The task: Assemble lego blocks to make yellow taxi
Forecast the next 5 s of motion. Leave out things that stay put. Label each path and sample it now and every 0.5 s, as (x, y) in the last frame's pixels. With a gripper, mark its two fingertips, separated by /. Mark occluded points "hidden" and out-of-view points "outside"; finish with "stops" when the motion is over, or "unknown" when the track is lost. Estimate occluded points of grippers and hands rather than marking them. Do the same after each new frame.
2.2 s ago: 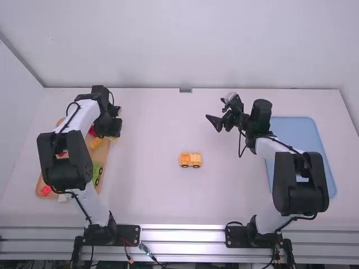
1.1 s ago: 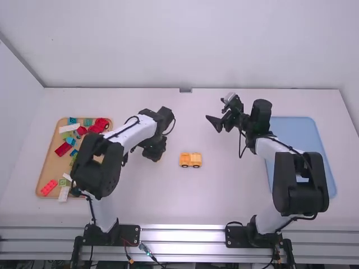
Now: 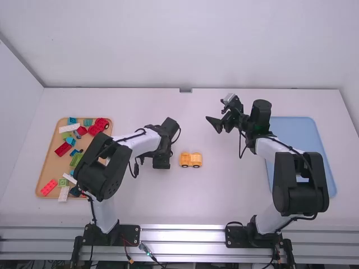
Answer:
small yellow brick: hidden hidden hidden (164, 160) (164, 160) (164, 159) (165, 151) (172, 150) (183, 154) (183, 157) (184, 158)
robot's left gripper: (163, 167)/(164, 151) (153, 131)/(174, 122) (168, 123)/(172, 145) (166, 135)/(163, 158) (166, 148)/(165, 164) (166, 158)/(166, 163) (166, 153)/(165, 158) (176, 146)/(175, 152) (184, 151)/(183, 157) (185, 155)/(185, 160) (186, 156)/(187, 162)
robot's right gripper: (207, 117)/(221, 100) (207, 117)/(221, 100) (207, 117)/(221, 101) (206, 117)/(220, 101) (204, 118)/(217, 101) (203, 119)/(216, 102) (203, 130)/(213, 112) (199, 152)/(202, 130) (193, 164)/(194, 143) (191, 166)/(192, 149) (191, 166)/(192, 154)

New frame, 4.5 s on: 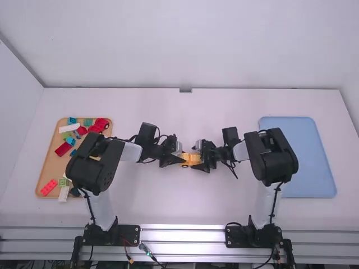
robot's left gripper: (185, 155)/(185, 160) (186, 156)/(187, 162) (187, 157)/(187, 162) (187, 156)/(187, 162) (188, 156)/(188, 165) (188, 149)/(188, 166) (187, 157)/(187, 157) (189, 161)/(189, 161) (188, 161)/(188, 161) (188, 148)/(188, 148) (150, 94)/(158, 111)
robot's right gripper: (191, 166)/(192, 149) (191, 166)/(192, 154) (191, 167)/(192, 155) (191, 168)/(191, 156) (191, 168)/(192, 156) (191, 168)/(192, 156) (191, 168)/(192, 156) (191, 169)/(192, 156) (192, 168)/(192, 156) (192, 168)/(192, 156) (192, 170)/(193, 151)

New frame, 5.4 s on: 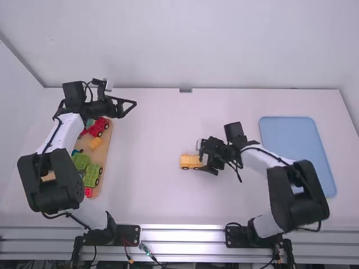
orange-yellow curved brick: (95, 143) (95, 143) (95, 143) hidden hidden hidden (106, 130) (141, 149) (162, 160) stops
robot's left gripper: (125, 99)/(136, 103) (95, 131)/(117, 127) (73, 129)/(96, 130) (83, 132)/(95, 139) (91, 141)/(99, 148) (95, 144)/(98, 146) (102, 132)/(106, 135) (156, 151)/(156, 156) (160, 157)/(159, 162) (161, 157)/(161, 165) (162, 150)/(161, 171)
robot's right gripper: (199, 169)/(202, 147) (209, 154)/(216, 131) (209, 145)/(219, 124) (212, 141)/(223, 120) stops

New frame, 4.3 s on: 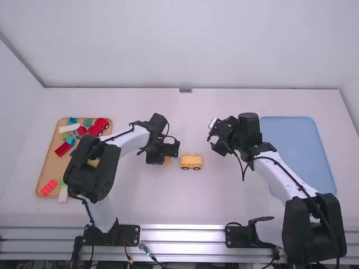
orange-yellow curved brick: (163, 161) (162, 161) (162, 161) (162, 161) (162, 161) (162, 161) (162, 160) (162, 158) (167, 154) (181, 155) (188, 156)
robot's left gripper: (161, 157)/(161, 162) (162, 151)/(160, 171) (161, 150)/(159, 170) (160, 147)/(159, 168) (159, 148)/(161, 168) (163, 154)/(163, 167) (164, 158)/(164, 163) (162, 157)/(162, 162) (170, 153)/(170, 159) (181, 156)/(180, 162) (187, 155)/(186, 161)
robot's right gripper: (211, 142)/(223, 121) (211, 142)/(223, 122) (211, 142)/(223, 122) (211, 142)/(223, 122) (210, 142)/(222, 122) (209, 143)/(220, 122) (209, 142)/(220, 122) (206, 145)/(216, 124) (196, 164)/(199, 143) (191, 172)/(192, 150) (191, 169)/(193, 151)

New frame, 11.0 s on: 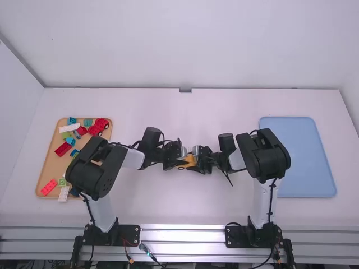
yellow toy car base: (187, 162) (187, 162) (187, 162) (187, 162) (187, 162) (187, 162) (187, 160) (200, 148) (250, 133) (290, 143) (288, 151)
small yellow brick: (181, 160) (181, 160) (181, 160) (181, 160) (181, 160) (181, 160) (181, 158) (194, 145) (244, 130) (285, 141) (283, 149)
orange-yellow curved brick: (187, 158) (187, 158) (187, 158) (187, 158) (187, 158) (187, 158) (187, 156) (200, 143) (250, 128) (291, 140) (289, 148)
robot's left gripper: (186, 157)/(187, 163) (187, 158)/(187, 163) (187, 157)/(187, 163) (187, 157)/(188, 162) (186, 156)/(187, 164) (185, 155)/(186, 163) (172, 135)/(177, 158) (144, 119)/(158, 143) (136, 106)/(156, 117) (139, 109)/(157, 115) (140, 108)/(159, 114)
robot's right gripper: (187, 167)/(188, 155) (187, 166)/(188, 155) (187, 166)/(188, 155) (187, 166)/(189, 155) (187, 166)/(189, 154) (187, 166)/(189, 154) (188, 166)/(189, 154) (192, 153)/(196, 143) (248, 138)/(260, 133) (284, 149)/(298, 151) (279, 152)/(302, 156)

